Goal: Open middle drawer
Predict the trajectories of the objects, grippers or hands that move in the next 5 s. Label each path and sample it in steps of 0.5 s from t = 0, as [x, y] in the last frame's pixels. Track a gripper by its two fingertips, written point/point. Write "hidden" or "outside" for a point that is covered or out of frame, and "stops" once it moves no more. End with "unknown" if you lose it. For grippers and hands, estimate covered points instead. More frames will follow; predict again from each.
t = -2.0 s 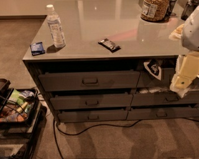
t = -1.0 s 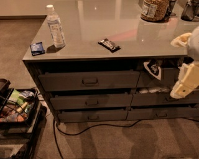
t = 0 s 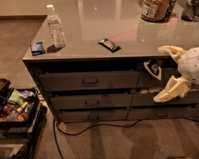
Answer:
robot gripper: [159, 49]/[155, 100] [147, 57]/[143, 102] [135, 65]/[132, 105] [129, 73]/[126, 109] [127, 75]/[124, 111] [123, 81]/[121, 116] [118, 88]/[116, 122] [114, 97]/[111, 131] [113, 102]/[110, 135] [113, 105]/[110, 137] [113, 104]/[111, 138]

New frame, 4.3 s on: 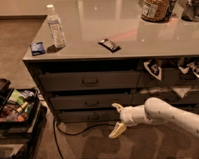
robot gripper: [113, 105]/[110, 137] [113, 104]/[110, 138] [113, 104]/[111, 139] [113, 103]/[111, 138] [115, 99]/[112, 133] [113, 95]/[110, 126] [110, 94]/[108, 124] [107, 96]/[106, 124] [104, 95]/[104, 121] [105, 93]/[104, 120] [105, 93]/[106, 120]

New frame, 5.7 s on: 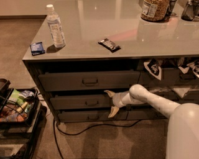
robot gripper: [104, 91]/[109, 117] [104, 91]/[107, 117] [104, 92]/[107, 118] [109, 90]/[110, 115] [111, 89]/[111, 114] [109, 92]/[109, 110] [108, 93]/[108, 107] [108, 93]/[108, 102] [108, 93]/[108, 101] stops

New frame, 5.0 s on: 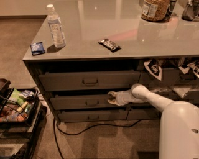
gray drawer with handle: [91, 101] [91, 101] [91, 103] [91, 106] [91, 106] [91, 106] [91, 106] [91, 107] [91, 107] [91, 108] [91, 109]
robot gripper: [108, 93]/[108, 101] [108, 94]/[108, 101] [107, 96]/[107, 103] [105, 101]/[106, 109] [105, 101]/[105, 108] [105, 101]/[105, 108] [105, 101]/[105, 109] [105, 102]/[106, 110] [105, 103]/[105, 110] [104, 105]/[105, 115] [103, 106]/[103, 120]

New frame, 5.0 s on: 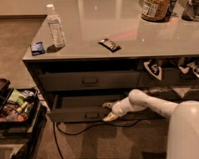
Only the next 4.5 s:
gray drawer with handle: [91, 109] [91, 113] [91, 121] [91, 128] [92, 130] stops
robot gripper: [103, 106]/[103, 120] [102, 114]/[102, 124] [99, 127]/[101, 137] [96, 134]/[101, 148] [95, 126]/[106, 154] [96, 122]/[108, 153] [98, 116]/[109, 149] [103, 108]/[111, 142] [108, 104]/[114, 139] [113, 101]/[117, 136]

